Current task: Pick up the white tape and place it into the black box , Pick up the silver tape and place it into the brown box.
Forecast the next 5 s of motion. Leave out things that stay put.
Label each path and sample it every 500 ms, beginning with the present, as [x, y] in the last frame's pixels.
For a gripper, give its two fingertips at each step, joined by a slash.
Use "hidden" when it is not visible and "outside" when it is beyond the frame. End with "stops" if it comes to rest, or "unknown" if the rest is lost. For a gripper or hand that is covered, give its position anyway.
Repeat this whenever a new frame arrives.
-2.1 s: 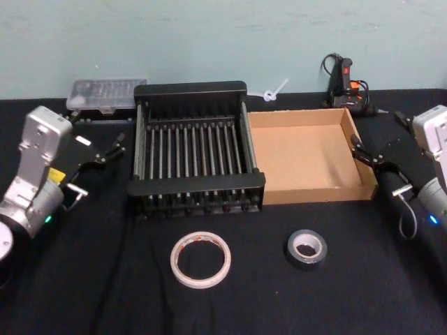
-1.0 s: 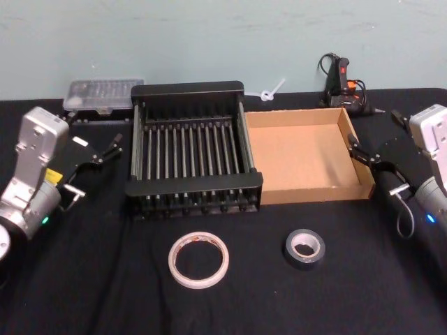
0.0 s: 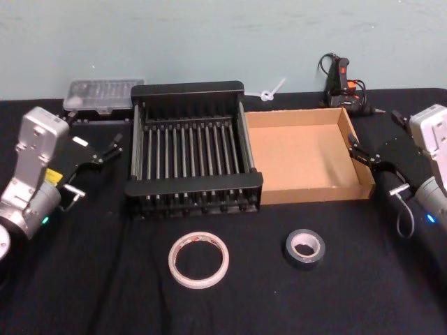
robot's right gripper: [355, 135]/[395, 115] [355, 135]/[395, 115] [354, 135]/[395, 115] [349, 141]/[390, 120] [334, 161]/[373, 140] [322, 195]/[358, 172] [317, 221]/[351, 199] [309, 235]/[342, 212] [307, 240]/[339, 217] [305, 242]/[336, 218] [304, 242]/[335, 219]

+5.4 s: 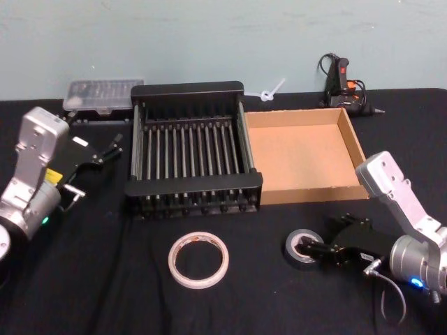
silver tape roll: [306, 248] [309, 246] [311, 244] [314, 219] [319, 179] [319, 153] [310, 145] [302, 138] [298, 152] stops
robot's right gripper: [307, 240]/[332, 221] [315, 234]/[326, 226] [319, 232]/[324, 228] [320, 215]/[325, 211] [328, 169]/[333, 165] [329, 130]/[335, 126] [315, 117]/[321, 114] [305, 125]/[311, 122] [302, 126]/[314, 120] [294, 130]/[321, 116] [291, 131]/[324, 115]

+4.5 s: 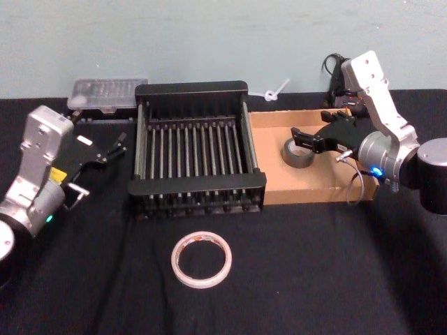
robot's right gripper: [294, 130]/[321, 116] [291, 131]/[324, 115] [295, 135]/[328, 117] [306, 164]/[338, 141] [290, 211]/[317, 179] [248, 233]/[269, 196] [220, 241]/[238, 203] [206, 249]/[222, 211] [200, 252]/[215, 214] [197, 254]/[211, 217] [197, 255]/[212, 218]

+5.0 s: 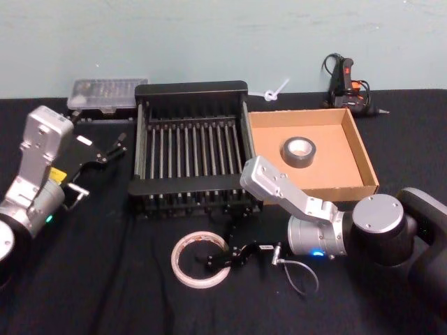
white tape roll: [200, 260] [200, 260] [200, 260] [202, 261] [204, 261] [205, 257] [205, 236] [205, 197] [205, 147] [204, 124] [205, 122]
robot's right gripper: [197, 255]/[212, 218] [199, 254]/[214, 217] [200, 250]/[212, 220] [204, 242]/[209, 228] [208, 237]/[209, 233] [207, 230]/[209, 226] [208, 210]/[210, 205] [214, 170]/[216, 166] [218, 120]/[221, 116] [221, 103]/[224, 101] [223, 104]/[226, 101]

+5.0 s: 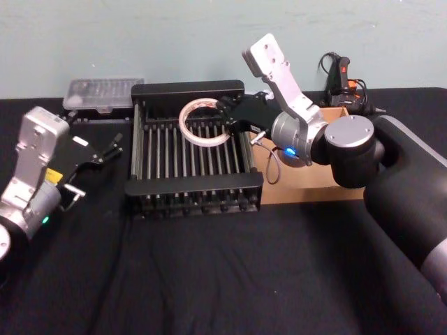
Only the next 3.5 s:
white tape roll: [205, 122] [212, 149] [216, 154] stops
robot's right gripper: [223, 104]/[226, 101] [219, 105]/[227, 99] [210, 111]/[233, 93] [208, 112]/[238, 89] [240, 100]/[274, 79] [277, 106]/[314, 89] [304, 123]/[342, 106] [310, 132]/[348, 112]

